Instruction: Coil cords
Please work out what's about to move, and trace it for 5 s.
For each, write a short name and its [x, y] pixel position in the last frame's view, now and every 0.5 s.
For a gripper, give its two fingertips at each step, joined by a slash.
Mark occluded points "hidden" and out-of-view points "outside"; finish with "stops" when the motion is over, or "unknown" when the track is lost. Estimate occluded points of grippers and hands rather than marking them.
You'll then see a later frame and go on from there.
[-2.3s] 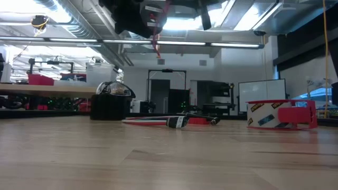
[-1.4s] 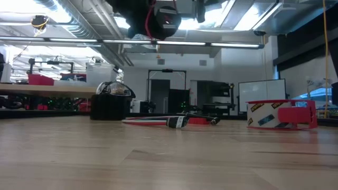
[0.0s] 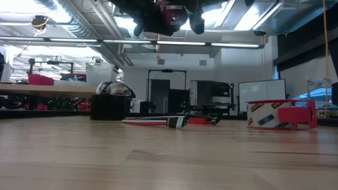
spool of red wire: [172, 16] [172, 18] [169, 16] [164, 17] [161, 16] [164, 10] [165, 8] [164, 7] [163, 6] [163, 5] [160, 9]
robot's left gripper: [172, 34]/[172, 34] [172, 34]/[172, 34] [171, 32]/[171, 32] [163, 33]/[163, 33] [159, 34]/[159, 34] [164, 27]/[164, 27] [164, 26]/[164, 26] [166, 23]/[166, 23] [165, 24]/[165, 24] [161, 23]/[161, 23] [155, 27]/[155, 27]
robot's right gripper: outside outside/[160, 13] [163, 9]/[166, 22] [174, 17]/[179, 27] [185, 37]/[191, 45] [176, 25]/[181, 34] [159, 29]/[164, 39] [155, 30]/[159, 41] [156, 37]/[157, 41] [161, 47]/[161, 47] [174, 35]/[174, 35]

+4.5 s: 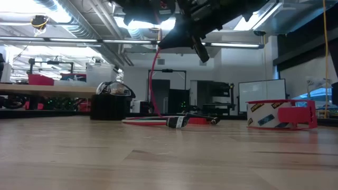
spool of red wire: [163, 5] [160, 9] [158, 12] [156, 15] [164, 16] [172, 17] [174, 15] [173, 14] stops
robot's left gripper: [161, 23]/[161, 23] [155, 27]/[155, 27] [153, 32]/[153, 32] [154, 36]/[154, 36] [164, 40]/[164, 40] [174, 34]/[174, 34] [175, 33]/[175, 33] stops
robot's right gripper: [161, 47]/[161, 47] [174, 35]/[174, 35] [169, 20]/[169, 20] [170, 9]/[170, 9] [169, 2]/[169, 2] [169, 3]/[169, 3] outside outside/[167, 10] [166, 8]/[169, 19] [169, 12]/[172, 24] [160, 32]/[164, 43]

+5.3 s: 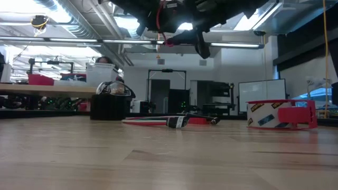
robot's left gripper: [175, 31]/[175, 31] [175, 31]/[175, 31] [175, 28]/[175, 28] [175, 27]/[175, 27] [178, 23]/[178, 23] [178, 23]/[178, 23] [179, 20]/[179, 20] [179, 20]/[179, 20] [180, 18]/[180, 18] [176, 25]/[176, 25] [173, 30]/[173, 30]
robot's right gripper: [160, 34]/[164, 44] [164, 41]/[169, 51] [167, 47]/[168, 49] [167, 49]/[167, 49] [169, 51]/[170, 52] [171, 53]/[171, 53] [172, 57]/[172, 57] [165, 60]/[165, 61] [163, 54]/[163, 54] [162, 52]/[162, 52] [166, 57]/[166, 58]

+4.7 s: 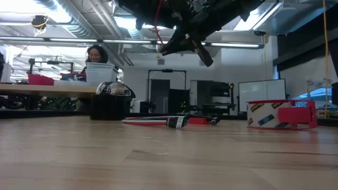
spool of red wire: [171, 7] [173, 12] [172, 11] [168, 9] [165, 8] [161, 7] [159, 4] [157, 2] stops
robot's left gripper: [174, 27]/[174, 27] [173, 30]/[173, 30] [173, 29]/[173, 29] [169, 23]/[169, 23] [159, 30]/[159, 30] [162, 24]/[162, 24] [156, 23]/[156, 23] [158, 13]/[158, 13] stops
robot's right gripper: [163, 53]/[163, 53] [164, 55]/[165, 56] [161, 51]/[164, 56] [160, 49]/[165, 58] [183, 54]/[189, 61] [192, 44]/[197, 50] [185, 4]/[187, 13] outside/[173, 6] outside outside outside

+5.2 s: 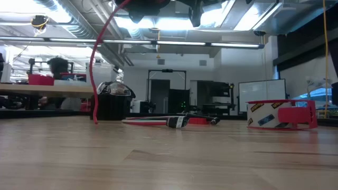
spool of red wire: [157, 0] [160, 1] [177, 1] [196, 12] [215, 23] [223, 28] [221, 28] [215, 25] [212, 22] [213, 17] [212, 13]
robot's left gripper: [159, 12]/[159, 12] [161, 19]/[161, 16] [157, 11]/[156, 7] [133, 53]/[134, 50] [133, 83]/[134, 83] [143, 76]/[144, 74] [159, 63]/[161, 61] [185, 69]/[188, 68] [181, 76]/[185, 75] [181, 72]/[185, 71] [184, 69]/[188, 68]
robot's right gripper: outside outside outside [195, 10]/[195, 10] [215, 26]/[215, 27] [239, 35]/[239, 36] [228, 25]/[228, 25] [218, 29]/[218, 29] [218, 25]/[218, 26] [218, 23]/[218, 23] [218, 19]/[218, 20]

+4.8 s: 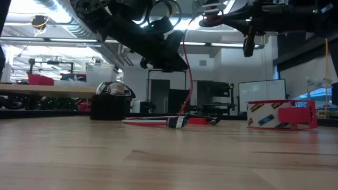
spool of red wire: [212, 15] [212, 11] [212, 9] [212, 10] [212, 10] [204, 22] [195, 27] [195, 36] [196, 46] [196, 55] [197, 62]
robot's left gripper: [183, 69]/[187, 68] [185, 67]/[189, 66] [186, 65]/[190, 63] [191, 70]/[195, 68] [191, 71]/[194, 69] [193, 71]/[193, 71] [193, 72]/[193, 72] [200, 66]/[200, 66] [216, 48]/[216, 48] [216, 51]/[216, 51] [215, 36]/[215, 36]
robot's right gripper: [218, 20]/[218, 20] [218, 17]/[218, 17] [218, 15]/[218, 16] [218, 15]/[218, 15] [218, 15]/[218, 15] [213, 27]/[213, 28] [202, 28]/[202, 29] [206, 34]/[206, 35] [202, 45]/[203, 45] [205, 58]/[205, 58] [206, 65]/[207, 66]

